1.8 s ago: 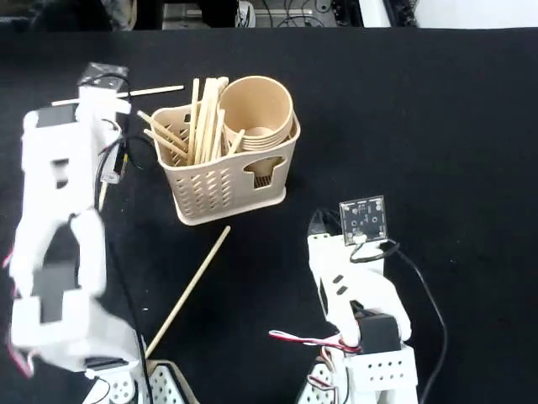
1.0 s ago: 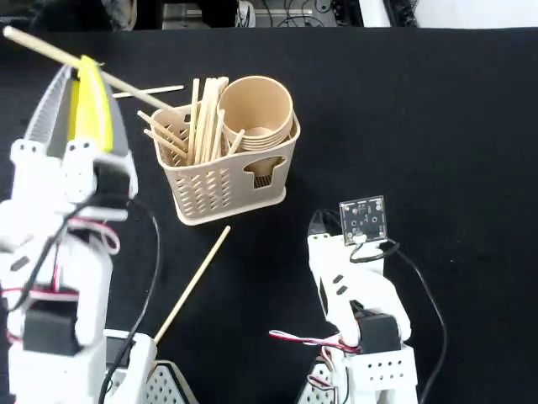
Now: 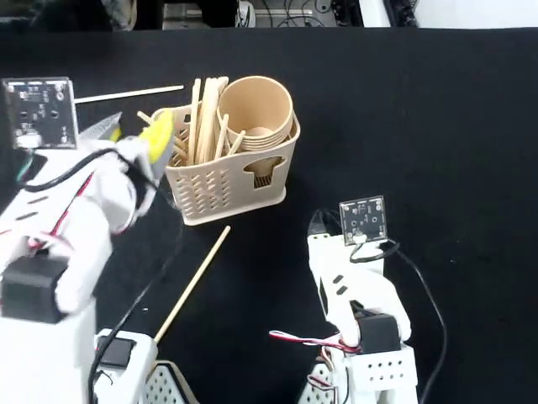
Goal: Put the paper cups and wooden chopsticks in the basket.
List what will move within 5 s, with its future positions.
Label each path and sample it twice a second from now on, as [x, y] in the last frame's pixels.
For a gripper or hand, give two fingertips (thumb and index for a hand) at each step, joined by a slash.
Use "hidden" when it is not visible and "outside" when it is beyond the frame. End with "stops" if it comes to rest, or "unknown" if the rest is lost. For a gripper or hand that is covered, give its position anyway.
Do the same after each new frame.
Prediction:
wooden chopstick: [204, 136] [204, 136] [204, 136] [205, 134] [209, 127] stops
wooden chopstick: [188, 290] [188, 290] [188, 290] [187, 290] [179, 287] [170, 286] hidden hidden [128, 185] [150, 136] [172, 87]
left gripper: [121, 112]/[169, 109] [158, 208]/[194, 212] [173, 257]/[204, 266] [174, 273]/[201, 283] [171, 274]/[190, 281] [166, 280]/[176, 284] [159, 282]/[167, 285] [133, 238]/[142, 239] [123, 176]/[132, 177] [144, 127]/[153, 128] [165, 78]/[175, 79]

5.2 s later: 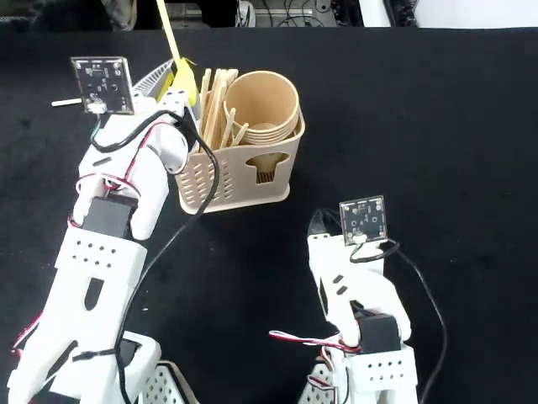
wooden chopstick: [181, 67] [192, 100] [201, 126] stops
wooden chopstick: [118, 95] [118, 95] [118, 95] [118, 95] [118, 95] [118, 97] [120, 125] [121, 159] [119, 167] [119, 167] [110, 170]
left gripper: [174, 58]/[183, 59] [146, 81]/[179, 76] [91, 88]/[140, 79] [53, 79]/[92, 70] [92, 98]/[119, 87] [98, 104]/[113, 92] [100, 132]/[109, 122] [92, 160]/[105, 147] [84, 161]/[105, 152] [100, 166]/[126, 169] [103, 172]/[124, 176]
human hand: outside outside outside outside [13, 336]/[4, 366] [39, 357]/[17, 379] outside outside outside outside outside

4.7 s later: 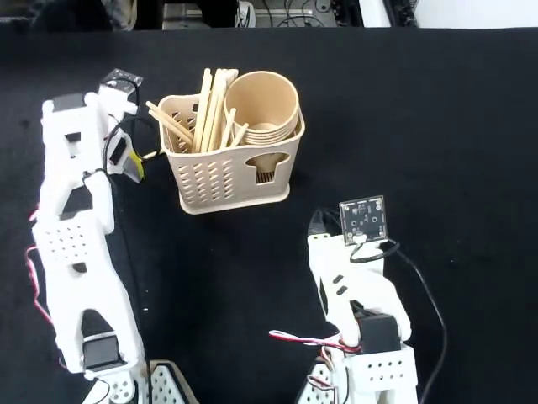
wooden chopstick: [119, 167] [104, 172] [79, 169] [61, 131] [89, 90] [155, 98] [195, 122] [200, 127] stops
left gripper: [111, 170]/[139, 176] [98, 173]/[113, 176] [76, 173]/[84, 173] [64, 145]/[75, 143] [109, 106]/[125, 102] [160, 107]/[171, 105] [173, 123]/[198, 126] [102, 153]/[123, 151] [95, 216]/[113, 216] [108, 256]/[120, 257] [107, 272]/[117, 272]
right gripper: [318, 210]/[324, 210] [318, 210]/[324, 210] [318, 210]/[324, 210] [318, 210]/[324, 210] [318, 210]/[324, 210] [318, 210]/[324, 210] [318, 210]/[324, 210] [318, 210]/[324, 210] [314, 221]/[321, 221] [318, 262]/[324, 260] [321, 272]/[328, 270]

